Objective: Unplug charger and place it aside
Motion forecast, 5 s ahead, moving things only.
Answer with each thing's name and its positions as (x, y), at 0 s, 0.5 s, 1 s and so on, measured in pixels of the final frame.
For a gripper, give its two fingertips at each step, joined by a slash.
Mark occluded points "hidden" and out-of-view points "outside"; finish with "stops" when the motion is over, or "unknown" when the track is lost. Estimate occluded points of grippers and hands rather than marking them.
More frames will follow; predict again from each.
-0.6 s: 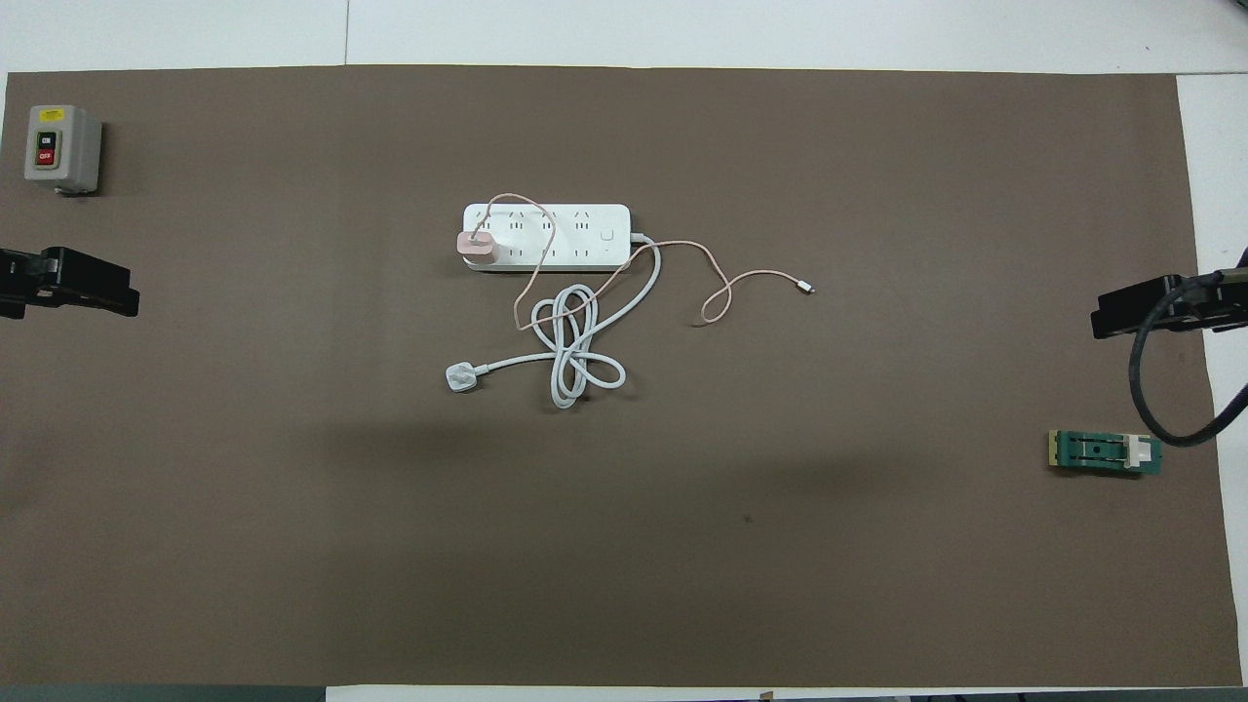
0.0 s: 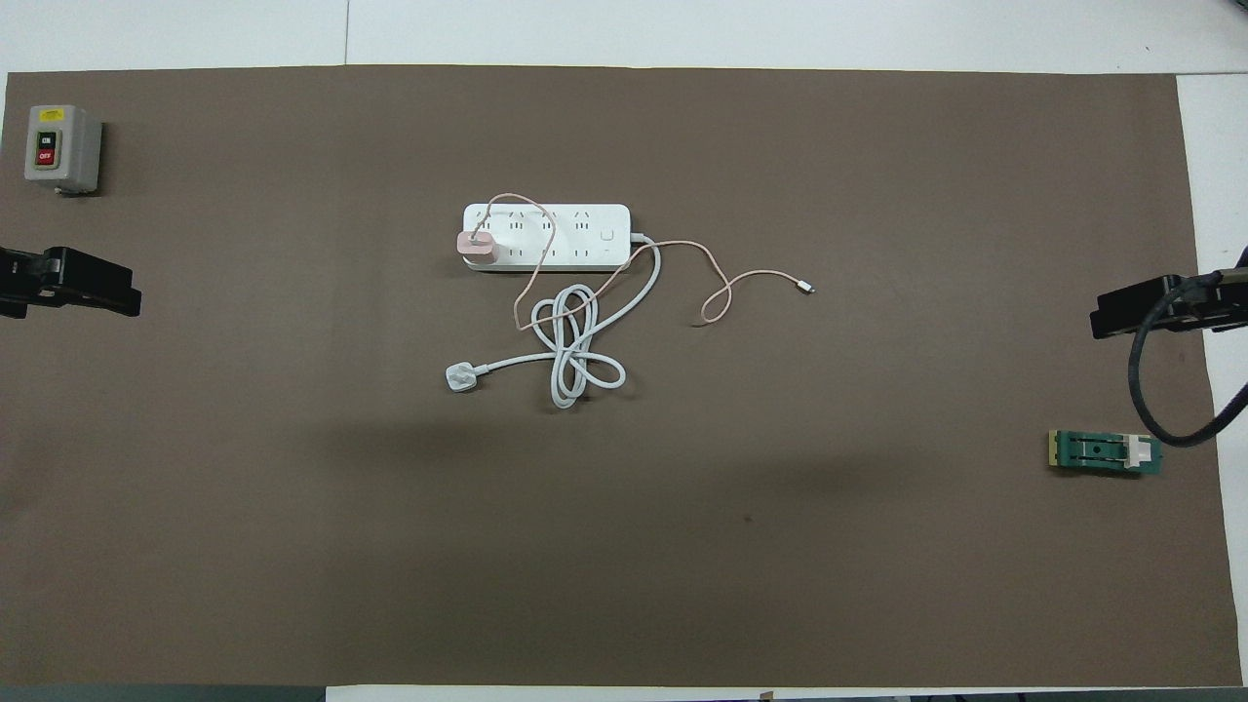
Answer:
robot's left gripper: (129, 303)/(22, 306) (122, 296)/(17, 324) (227, 249)/(162, 319) (327, 188)/(308, 261) (418, 166)/(417, 234) (454, 197)/(453, 264) (476, 211)/(476, 277) (482, 238)/(483, 264) stops
robot's right gripper: (1213, 320)/(1103, 326) (1209, 322)/(1098, 325) (984, 341)/(900, 294) (770, 296)/(729, 221) (631, 265)/(617, 193) (598, 255)/(589, 188) (591, 255)/(583, 189) (589, 259)/(580, 194) (604, 265)/(592, 201) stops

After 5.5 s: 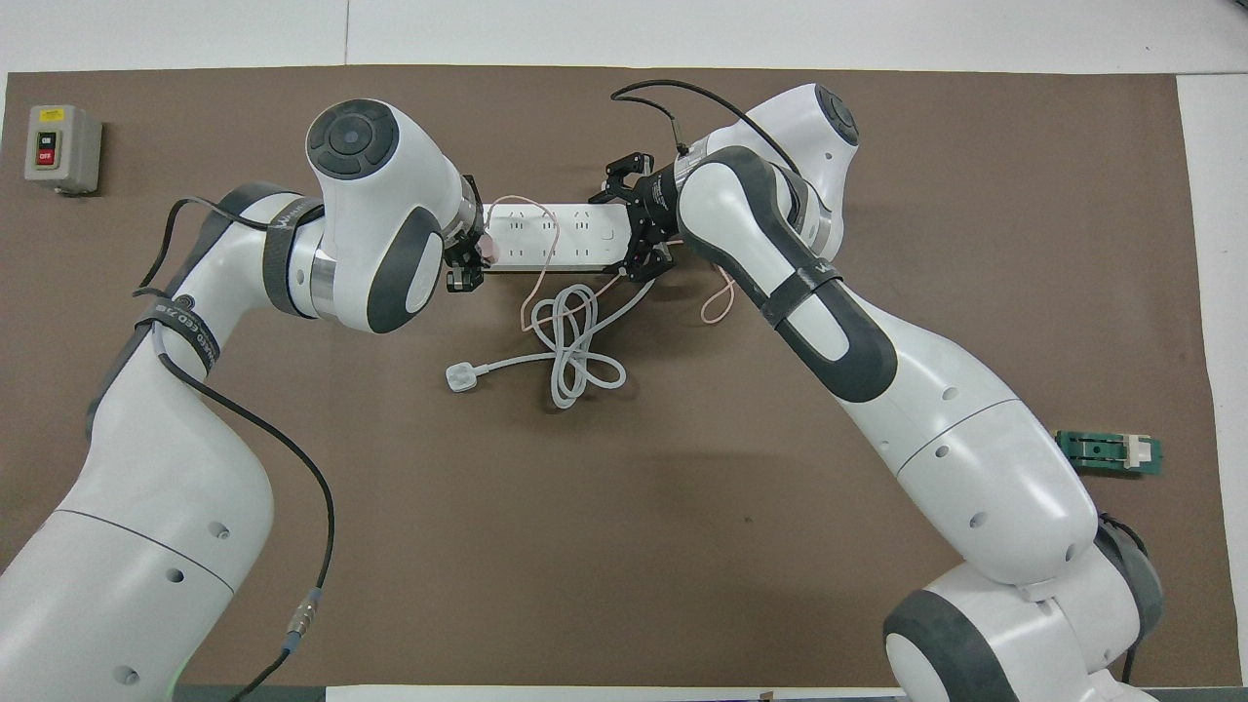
pink charger with cable: (476, 246) (476, 245) (411, 224) (251, 223) (109, 263) (152, 288) (158, 279) stops
robot's left gripper: (482, 240)/(483, 260) (482, 240)/(482, 260) (426, 203)/(426, 225) (225, 215)/(218, 240) (100, 263)/(85, 284) (127, 248)/(80, 305) (126, 242)/(49, 287) (147, 294)/(48, 325) (131, 304)/(30, 315) (110, 305)/(5, 312) (115, 311)/(11, 314)
robot's right gripper: (607, 267)/(593, 206) (606, 267)/(593, 206) (606, 267)/(593, 206) (606, 267)/(593, 206) (597, 261)/(583, 197) (651, 211)/(633, 129) (817, 214)/(772, 122) (983, 225)/(894, 166) (1122, 220)/(1009, 217) (1210, 301)/(1095, 314) (1214, 344)/(1102, 352)

